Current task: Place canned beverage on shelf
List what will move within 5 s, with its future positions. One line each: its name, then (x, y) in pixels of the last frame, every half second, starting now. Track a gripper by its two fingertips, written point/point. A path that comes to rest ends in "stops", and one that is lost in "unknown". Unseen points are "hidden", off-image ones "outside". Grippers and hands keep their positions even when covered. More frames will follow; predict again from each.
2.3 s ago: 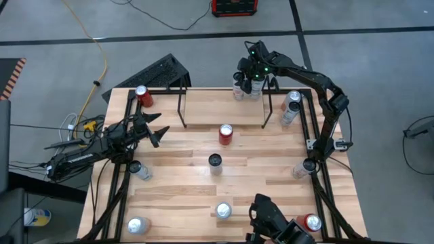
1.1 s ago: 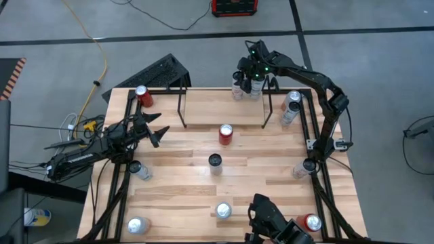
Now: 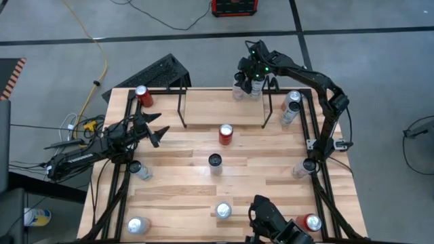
robot's right gripper: (234, 86)/(237, 75) (235, 86)/(238, 75) (235, 85)/(238, 74) (233, 81)/(236, 70) (231, 98)/(232, 85) (234, 144)/(233, 130) (243, 160)/(246, 145) (243, 175)/(244, 161) (242, 176)/(244, 161) (241, 177)/(244, 163) (239, 170)/(242, 157)

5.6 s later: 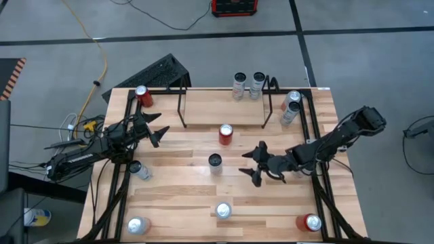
robot's right gripper: (239, 169)/(242, 156) (238, 169)/(241, 156) (233, 172)/(235, 159) (215, 174)/(216, 157) (220, 150)/(224, 135) (222, 130)/(229, 119) (218, 131)/(226, 121) (218, 133)/(226, 122) (219, 134)/(226, 123) (219, 136)/(226, 126) (217, 138)/(223, 128)

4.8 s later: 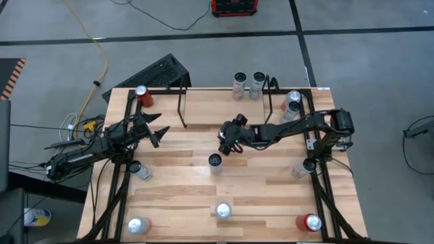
red soda can: (226, 134) (226, 135) (223, 129) (219, 124) (216, 118) (217, 117) (217, 108) (223, 107) stops
robot's right gripper: (218, 138)/(224, 127) (218, 137)/(223, 127) (215, 131)/(221, 121) (211, 120)/(217, 110) (211, 115)/(216, 105) (211, 114)/(217, 104) (212, 106)/(217, 96) (216, 105)/(222, 95) stops

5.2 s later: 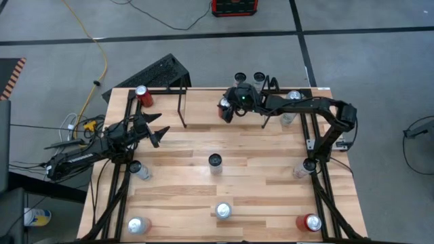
robot's right gripper: (217, 106)/(223, 96) (217, 104)/(222, 93) (228, 113)/(234, 101) (232, 124)/(237, 112) (225, 122)/(233, 111) (227, 122)/(235, 113) (232, 113)/(242, 106) (236, 110)/(236, 110) (229, 114)/(229, 114) (226, 114)/(226, 114) (227, 111)/(227, 111)

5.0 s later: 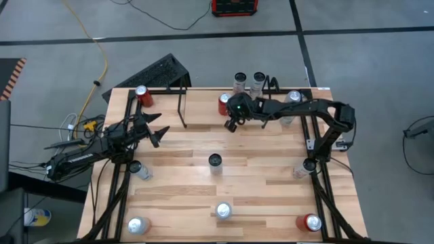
red soda can: (225, 104) (225, 100) (225, 100) (225, 98) (226, 97) (224, 95) (224, 93) stops
robot's right gripper: (227, 111)/(227, 111) (228, 105)/(228, 105) (225, 109)/(226, 109) (224, 100)/(224, 100) (229, 104)/(229, 103) (228, 98)/(228, 98) (227, 97)/(227, 97) (228, 95)/(228, 95) stops

